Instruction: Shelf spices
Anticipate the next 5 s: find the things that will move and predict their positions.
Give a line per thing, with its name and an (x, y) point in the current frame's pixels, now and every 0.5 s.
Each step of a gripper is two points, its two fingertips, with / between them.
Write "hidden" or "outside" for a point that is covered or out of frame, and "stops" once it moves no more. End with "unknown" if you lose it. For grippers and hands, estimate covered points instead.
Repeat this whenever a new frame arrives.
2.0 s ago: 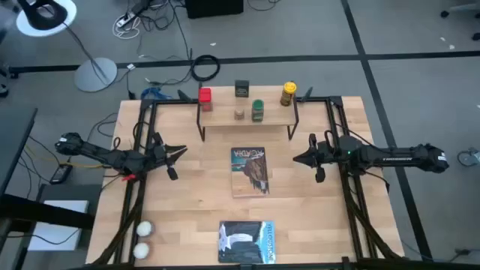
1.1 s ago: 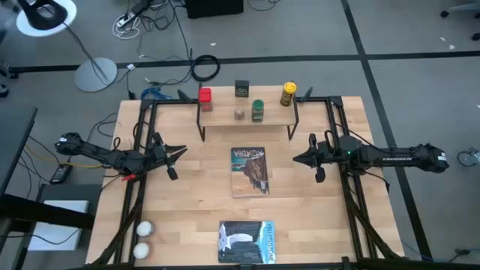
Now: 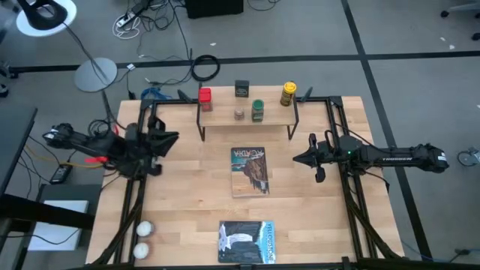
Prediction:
robot's left gripper: (181, 134)/(181, 137) (203, 109)/(208, 116) (206, 102)/(218, 117) (208, 95)/(221, 108) (206, 79)/(222, 86) (195, 79)/(213, 84) (194, 88)/(213, 93) (196, 93)/(215, 97) (199, 96)/(218, 100) stops
robot's right gripper: (293, 159)/(293, 159) (293, 159)/(293, 159) (295, 152)/(295, 152) (304, 126)/(304, 126) (290, 119)/(290, 119) (288, 116)/(288, 115) (287, 122)/(287, 122) stops

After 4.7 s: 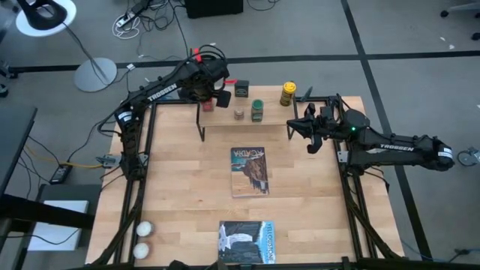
red-lidded spice container: (206, 100) (208, 100) (209, 100) hidden hidden hidden hidden hidden hidden hidden (191, 171)
robot's left gripper: (201, 99)/(219, 104) (203, 99)/(217, 103) (209, 103)/(218, 107) (208, 110)/(215, 118) (207, 149)/(211, 160) (195, 164)/(197, 174) (189, 168)/(191, 178) (187, 168)/(188, 178) (185, 162)/(190, 178) (199, 145)/(206, 163) (207, 114)/(218, 133)
robot's right gripper: (287, 122)/(287, 122) (287, 122)/(287, 122) (287, 122)/(287, 122) (287, 123)/(287, 123) (287, 124)/(287, 123) (287, 124)/(287, 123) (287, 124)/(287, 123) (287, 124)/(287, 124) (285, 125)/(285, 124) (285, 126)/(284, 122) (287, 138)/(285, 127)

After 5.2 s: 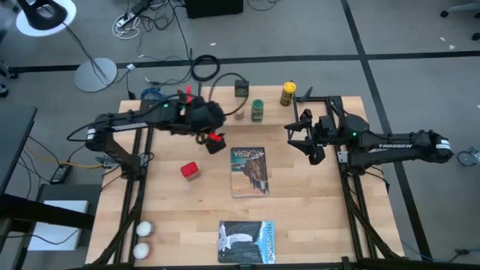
robot's left gripper: (215, 115)/(224, 134) (226, 100)/(237, 117) (234, 100)/(244, 117) (234, 99)/(244, 115) (235, 104)/(245, 119) (237, 107)/(244, 117) (239, 109)/(243, 115) (235, 109)/(239, 117) (226, 129)/(230, 138) (227, 165)/(230, 174) (218, 187)/(222, 195)

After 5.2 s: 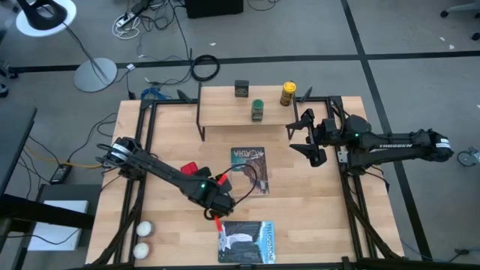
robot's left gripper: (214, 187)/(218, 195) (212, 187)/(215, 194) (213, 183)/(219, 195) (209, 171)/(218, 187) (216, 130)/(227, 148) (214, 97)/(224, 115) (222, 87)/(234, 106) (227, 76)/(236, 96) (236, 76)/(241, 95) (238, 70)/(243, 88) (241, 72)/(245, 90)

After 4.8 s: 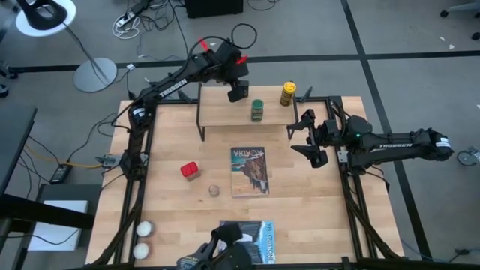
robot's left gripper: (240, 71)/(245, 90) (240, 76)/(245, 93) (241, 83)/(244, 93) (241, 86)/(243, 92) (232, 86)/(234, 92) (224, 116)/(226, 123) (227, 148)/(229, 155) (230, 164)/(231, 171) (225, 170)/(227, 176) (216, 169)/(218, 174) (218, 167)/(221, 175)

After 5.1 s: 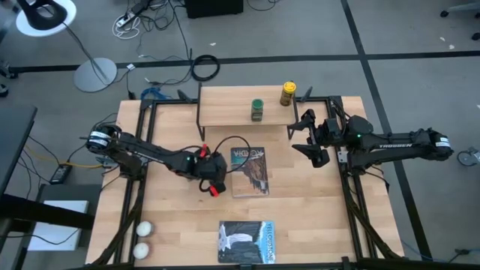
green-lidded spice jar: (257, 110) (257, 110) (257, 110) (257, 110) (258, 111) (259, 111) (259, 112) (266, 132) (259, 163) (265, 171) (277, 178)
robot's left gripper: (219, 166)/(222, 174) (228, 157)/(234, 171) (235, 109)/(245, 125) (243, 95)/(254, 110) (252, 96)/(263, 110) (259, 95)/(268, 107) (264, 100)/(270, 107) (273, 123)/(277, 133) (265, 150)/(270, 160) (271, 160)/(275, 170) (285, 169)/(286, 179)

